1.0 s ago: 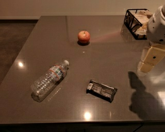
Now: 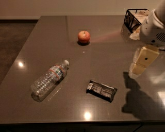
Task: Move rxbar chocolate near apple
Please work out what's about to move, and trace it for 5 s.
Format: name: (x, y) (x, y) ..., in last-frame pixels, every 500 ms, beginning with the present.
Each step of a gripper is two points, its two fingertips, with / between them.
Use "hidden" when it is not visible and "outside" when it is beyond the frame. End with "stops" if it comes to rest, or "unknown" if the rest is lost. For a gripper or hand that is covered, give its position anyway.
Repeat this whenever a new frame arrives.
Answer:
black chocolate RXBAR: (102, 90) (102, 90) (102, 90) (102, 90) (102, 90) (102, 90) (102, 89) (104, 79) (105, 69) (103, 60) (100, 53)
robot gripper: (132, 77)/(131, 37) (120, 90)/(119, 48) (110, 102)/(109, 59) (105, 107)/(104, 67) (102, 104)/(102, 72) (100, 102)/(100, 78) (100, 96)/(99, 81) (101, 85)/(102, 72) (103, 73)/(104, 63) (99, 64)/(102, 55) (96, 56)/(99, 48)

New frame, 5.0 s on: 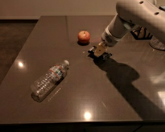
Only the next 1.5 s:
black chocolate RXBAR: (100, 53) (99, 51) (98, 49) (98, 47)
robot gripper: (96, 56)/(99, 48) (95, 53)/(98, 46) (95, 51)/(97, 44) (94, 49)/(97, 43)

